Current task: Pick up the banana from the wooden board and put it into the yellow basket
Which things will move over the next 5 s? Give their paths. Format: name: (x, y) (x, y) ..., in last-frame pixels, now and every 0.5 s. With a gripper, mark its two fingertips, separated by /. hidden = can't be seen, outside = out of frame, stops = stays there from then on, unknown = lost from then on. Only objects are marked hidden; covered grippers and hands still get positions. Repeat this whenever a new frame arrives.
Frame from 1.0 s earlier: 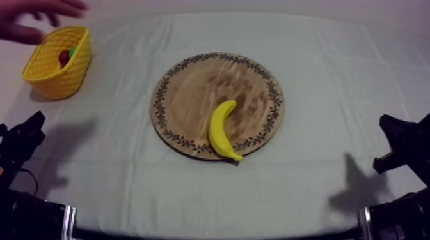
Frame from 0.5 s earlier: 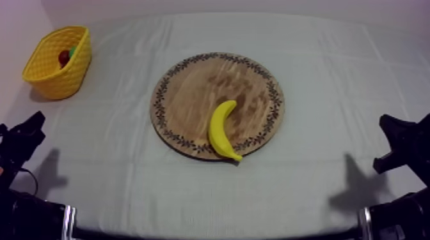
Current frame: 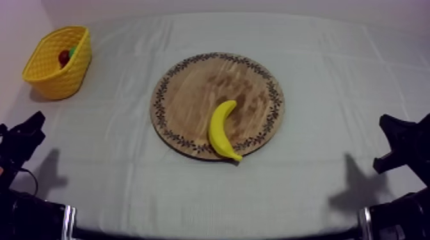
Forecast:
robot's left gripper: (41, 116)/(41, 116) (41, 117)/(41, 117) (29, 103)/(29, 103) outside outside outside (150, 23)/(150, 23) (168, 53)/(172, 53) (169, 74)/(216, 77) (182, 94)/(227, 105) (189, 110)/(228, 124)

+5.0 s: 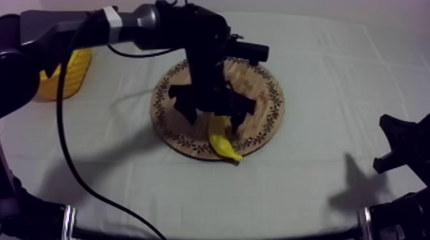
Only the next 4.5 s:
yellow banana: (220, 130) (215, 137) (201, 115) (129, 36) (67, 13) (46, 25) (51, 40) (56, 55) (58, 61) (58, 61)
robot's left gripper: (189, 110)/(228, 124) (200, 120)/(217, 126) (182, 97)/(200, 101) (105, 29)/(122, 27) (47, 14)/(61, 9) (28, 38)/(46, 31) (18, 42)/(48, 29) (21, 26)/(27, 23) (26, 67)/(27, 67) (45, 123)/(45, 123)

